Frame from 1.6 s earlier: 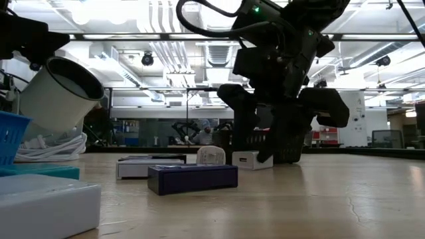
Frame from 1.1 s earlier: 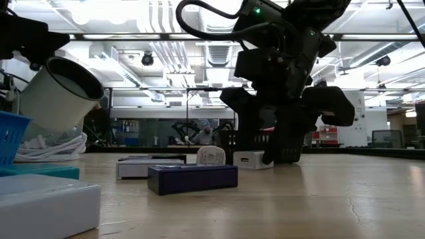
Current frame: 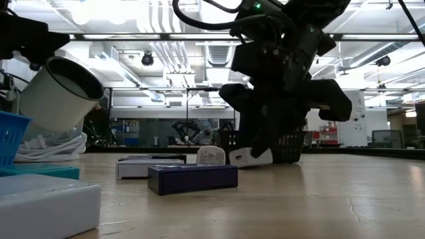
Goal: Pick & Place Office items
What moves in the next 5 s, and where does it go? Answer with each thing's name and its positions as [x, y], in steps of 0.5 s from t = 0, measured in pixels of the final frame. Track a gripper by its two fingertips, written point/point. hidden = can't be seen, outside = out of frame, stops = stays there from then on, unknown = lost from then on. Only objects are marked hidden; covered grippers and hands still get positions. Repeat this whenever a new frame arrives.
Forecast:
white USB charger: [251, 157] [268, 158] [286, 158] [304, 160] [321, 162] [327, 164] [332, 170] [332, 169] [331, 163] [330, 157] [309, 132]
robot's right gripper: [252, 157]/[239, 152] [252, 155]/[241, 152] [271, 153]/[260, 155] [326, 155]/[306, 159] [324, 158]/[301, 162] [327, 162]/[298, 166] [345, 176]/[300, 177] [347, 181]/[302, 182] [343, 181]/[307, 182] [342, 181]/[307, 181] [325, 139]/[297, 144]

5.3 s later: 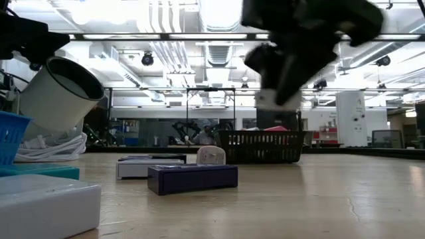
white USB charger: [278, 100] [246, 92] [253, 106] [263, 117] [265, 123] [266, 128] stops
robot's right gripper: [278, 106]/[263, 108] [240, 93]/[236, 95] [246, 109]/[245, 110] [260, 125]/[259, 126] [258, 130]/[259, 132] [258, 131]/[259, 132] [257, 131]/[259, 132] [260, 108]/[262, 113] [226, 61]/[236, 82] [222, 51]/[242, 74] [214, 52]/[236, 74]

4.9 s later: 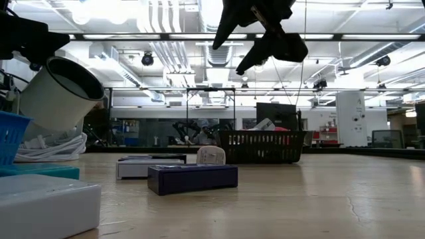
small white and pink container: [211, 157] [211, 157] [211, 157] [209, 157] [209, 157] [208, 157] [205, 157] [203, 156] [204, 146] [217, 105] [230, 78]
robot's right gripper: [215, 48]/[237, 71] [196, 73]/[223, 98] [197, 100]/[227, 121] [185, 124]/[218, 145] [190, 139]/[224, 157] [193, 150]/[225, 166] [197, 152]/[218, 162] [198, 152]/[217, 161] [192, 134]/[210, 145] [214, 95]/[229, 105] [228, 71]/[239, 78]

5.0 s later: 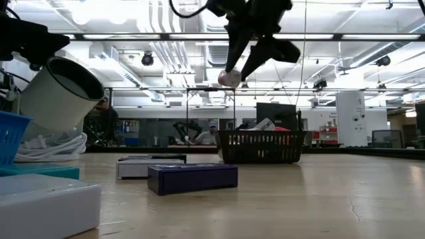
small white and pink container: [230, 78] [237, 114] [235, 127] [234, 130] [234, 132] [239, 133] [240, 132] [244, 133] stops
robot's right gripper: [228, 71]/[239, 78] [234, 107]/[245, 110] [233, 130]/[245, 132] [233, 132]/[244, 134] [230, 132]/[246, 135] [228, 131]/[246, 135] [217, 99]/[235, 109] [221, 19]/[231, 35] outside outside outside

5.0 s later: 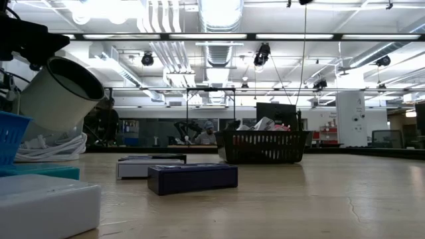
robot's left gripper: [69, 39]/[46, 29] [69, 39]/[46, 29] [69, 39]/[46, 29] [69, 39]/[46, 29] [69, 39]/[46, 29] [69, 39]/[46, 29] [69, 39]/[46, 29] [69, 39]/[46, 29] [69, 39]/[46, 29] [68, 35]/[44, 21] [77, 16]/outside
robot's right gripper: outside outside [341, 2]/[327, 18] [336, 32]/[330, 44] [337, 25]/[333, 37] [339, 37]/[335, 47] [339, 60]/[335, 70] [339, 59]/[335, 70] [339, 63]/[335, 67] stops

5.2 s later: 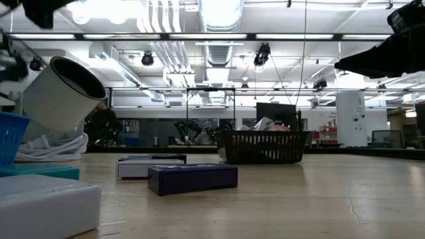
robot's left gripper: outside outside [144, 39]/[151, 24] [161, 83]/[170, 73] [162, 129]/[174, 122] [161, 142]/[177, 136] [161, 152]/[179, 146] [160, 155]/[178, 149] [163, 162]/[181, 156] [163, 164]/[180, 159] [166, 162]/[176, 159]

